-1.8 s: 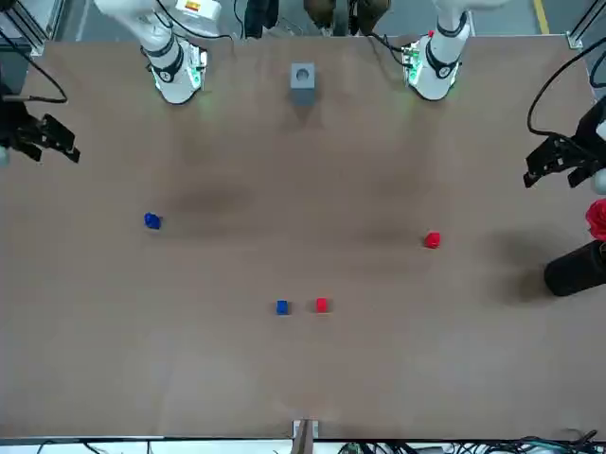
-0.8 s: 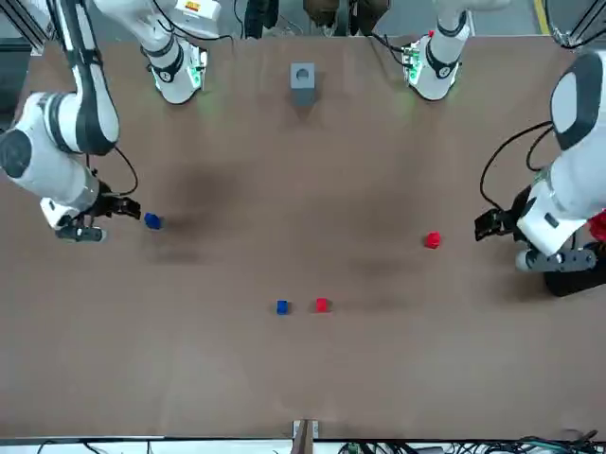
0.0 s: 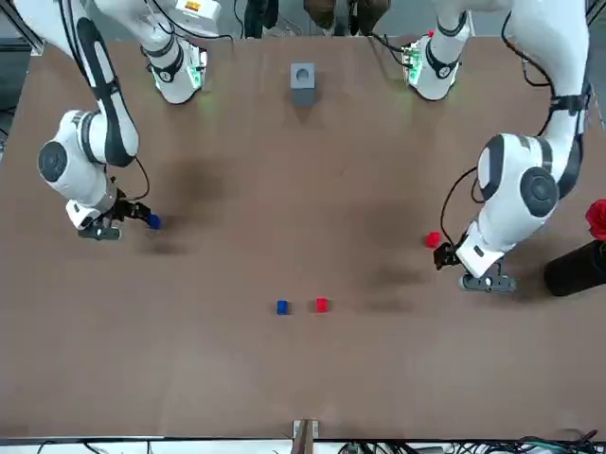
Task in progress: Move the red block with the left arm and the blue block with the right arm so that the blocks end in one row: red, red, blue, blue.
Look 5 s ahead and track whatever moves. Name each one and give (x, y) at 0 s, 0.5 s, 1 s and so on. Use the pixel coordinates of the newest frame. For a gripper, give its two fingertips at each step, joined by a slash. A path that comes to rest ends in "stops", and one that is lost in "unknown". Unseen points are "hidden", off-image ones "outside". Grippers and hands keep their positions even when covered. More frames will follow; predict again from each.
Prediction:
blue block: (152, 221) (152, 221) (153, 221) (153, 222) (154, 222) (154, 224) (155, 228) (163, 239) (176, 251) (192, 265) (205, 278)
red block: (433, 240) (433, 240) (433, 241) (433, 241) (433, 242) (432, 242) (430, 243) (417, 254) (402, 267) hidden hidden
left gripper: (151, 222)/(131, 221) (157, 220)/(138, 222) (160, 219)/(143, 223) (159, 219)/(144, 224) (158, 219)/(145, 225) (157, 220)/(146, 226) (159, 224)/(147, 230) (167, 235)/(156, 241) (180, 247)/(168, 253) (195, 260)/(184, 267) (210, 274)/(198, 280)
right gripper: (437, 268)/(464, 265) (428, 256)/(451, 254) (423, 248)/(443, 247) (425, 244)/(442, 246) (427, 240)/(441, 246) (427, 237)/(440, 245) (425, 237)/(438, 246) (411, 248)/(424, 257) (388, 269)/(401, 278) (368, 290)/(381, 298) (353, 301)/(367, 309)

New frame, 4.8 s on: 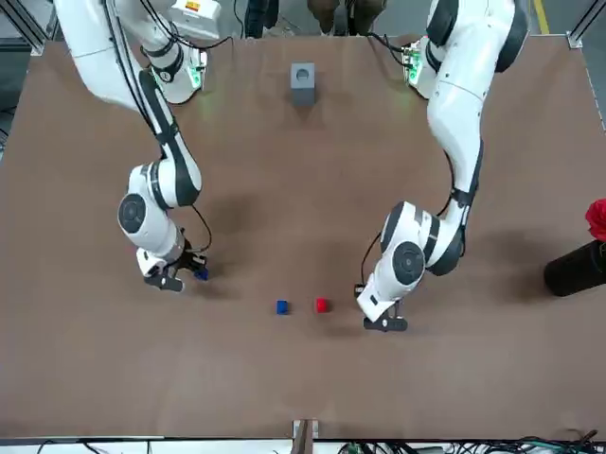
blue block: (201, 273) (212, 285) (220, 294) (229, 296) (235, 298) (238, 298) stops
left gripper: (205, 270)/(193, 275) (216, 281)/(205, 287) (225, 290)/(213, 296) (234, 293)/(222, 298) (240, 294)/(228, 300) (244, 295)/(231, 301) (248, 295)/(233, 300) (250, 297)/(233, 301) (208, 280)/(186, 278) (124, 231)/(92, 226) (80, 173)/(41, 172)
right gripper: (358, 300)/(372, 307) (347, 304)/(362, 311) (345, 308)/(362, 314) (345, 307)/(365, 312) (358, 296)/(384, 300) (416, 268)/(451, 269) (472, 208)/(513, 206) (507, 164)/(550, 166) (516, 169)/(562, 172) (517, 180)/(563, 184) (519, 181)/(565, 184)

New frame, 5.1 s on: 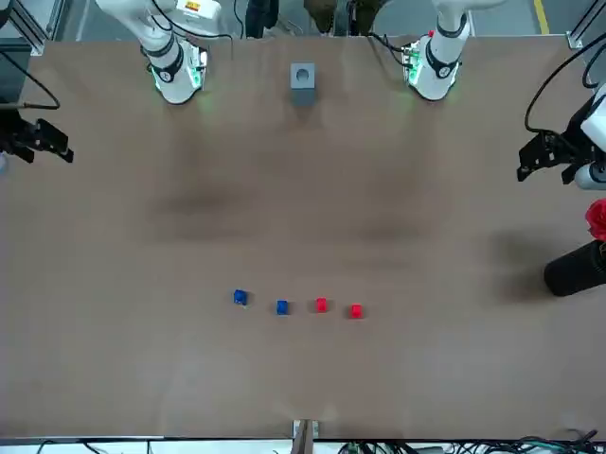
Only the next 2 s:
left gripper: (71, 161)/(30, 162) (59, 151)/(18, 153) (51, 140)/(8, 142) (47, 138)/(4, 140) (44, 135)/(2, 137)

